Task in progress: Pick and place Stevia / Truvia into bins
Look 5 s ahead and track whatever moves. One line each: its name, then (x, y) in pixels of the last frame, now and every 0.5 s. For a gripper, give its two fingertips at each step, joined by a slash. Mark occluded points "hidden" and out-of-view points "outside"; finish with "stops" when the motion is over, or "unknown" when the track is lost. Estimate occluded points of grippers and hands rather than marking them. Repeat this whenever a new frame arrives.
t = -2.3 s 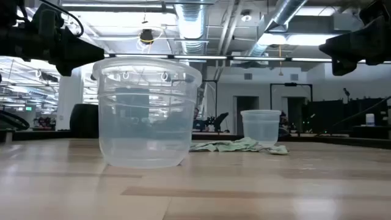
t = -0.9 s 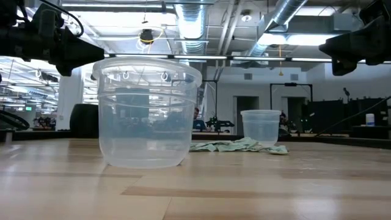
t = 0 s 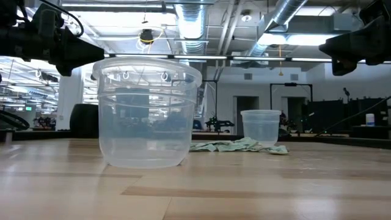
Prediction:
robot's right gripper: (326, 42)/(321, 46) (326, 42)/(321, 46) (326, 42)/(321, 46) (325, 19)/(320, 26) outside/(318, 6) outside (266, 31)/(266, 40) (283, 84)/(283, 90) (298, 110)/(296, 122) (304, 146)/(302, 154) (289, 145)/(289, 149)

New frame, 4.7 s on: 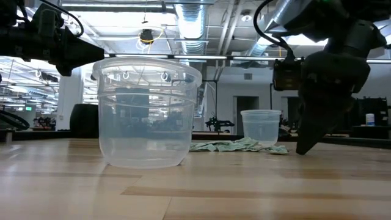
green sweetener packet: (277, 150) (272, 149) (263, 148) (261, 148) (257, 149) (253, 149) (251, 149) (252, 149) (252, 149) (253, 149) (267, 150)
green sweetener packet: (257, 147) (254, 146) (250, 145) (249, 145) (247, 145) (246, 144) (246, 144) (246, 144) (244, 143) (245, 143) (254, 142)
robot's right gripper: (301, 147)/(300, 154) (286, 145)/(285, 149) (275, 140)/(275, 144) (275, 140)/(275, 142) (275, 141)/(275, 141) (284, 146)/(284, 146) (263, 125)/(266, 135) (261, 137)/(266, 147) (266, 153)/(269, 157) (271, 157)/(272, 158) (277, 158)/(278, 158)

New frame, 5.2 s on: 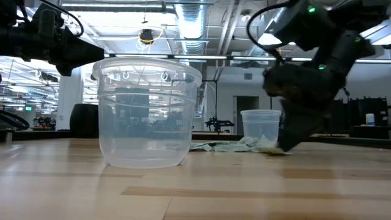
green sweetener packet: (274, 150) (281, 139) (289, 131) (291, 136) (291, 144) (292, 151) (293, 152) (293, 151) (288, 150) (285, 144) (286, 126)
green sweetener packet: (258, 141) (262, 124) (269, 115) (269, 120) (265, 135) (261, 150) (262, 150) (262, 150) (260, 150) stops
robot's right gripper: (285, 151)/(285, 151) (286, 122)/(286, 122) (291, 107)/(291, 107) (293, 119)/(293, 119) (292, 117)/(292, 118) (300, 119)/(300, 123) (306, 148)/(306, 151) (303, 135)/(305, 145) (292, 159)/(296, 162) (299, 162)/(299, 163) (280, 115)/(280, 115)

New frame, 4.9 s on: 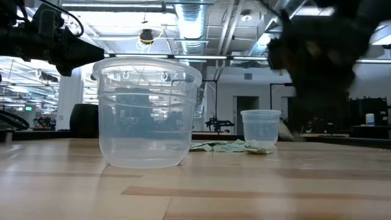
green sweetener packet: (288, 133) (269, 82) (265, 91) (257, 138) stops
green sweetener packet: (258, 150) (258, 150) (258, 150) (258, 150) (258, 150) (258, 150) (260, 148) (263, 145) (272, 100) (263, 79) (261, 84)
robot's right gripper: (292, 129)/(292, 129) (269, 83)/(269, 83) (265, 95)/(265, 95) (265, 99)/(268, 98) (277, 85)/(278, 91) (252, 91)/(255, 98) (256, 134)/(263, 140) (271, 158)/(278, 158) (281, 95)/(281, 95) (264, 78)/(264, 78) (257, 88)/(259, 89)

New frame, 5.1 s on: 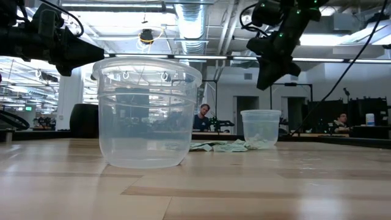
green sweetener packet: (261, 86) (259, 139) stops
green sweetener packet: (257, 145) (257, 145) (257, 145) (256, 144) (258, 131) (269, 94) (241, 29) (237, 32) (249, 77) (257, 100) (260, 134)
green sweetener packet: (237, 146) (237, 146) (237, 146) (237, 145) (237, 145) (236, 146) (243, 147) (251, 149) stops
robot's right gripper: (257, 88)/(259, 90) (257, 77)/(258, 83) (269, 115)/(266, 117) (265, 145)/(261, 144) (285, 147)/(285, 147) (284, 98)/(284, 98) (251, 21)/(251, 21) (238, 31)/(238, 31) (263, 88)/(263, 88) (263, 104)/(263, 104) (262, 102)/(264, 104)

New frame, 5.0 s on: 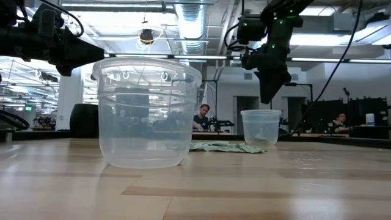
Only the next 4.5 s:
green sweetener packet: (251, 149) (251, 149) (251, 149) (251, 150) (250, 150) (252, 150) (258, 150) stops
robot's right gripper: (262, 102)/(264, 104) (252, 84)/(252, 90) (254, 102)/(249, 107) (258, 149)/(253, 150) (258, 154)/(254, 154) (258, 151)/(255, 151) (258, 126)/(257, 127) (255, 124)/(253, 126) (252, 124)/(247, 128) (258, 149)/(253, 150)

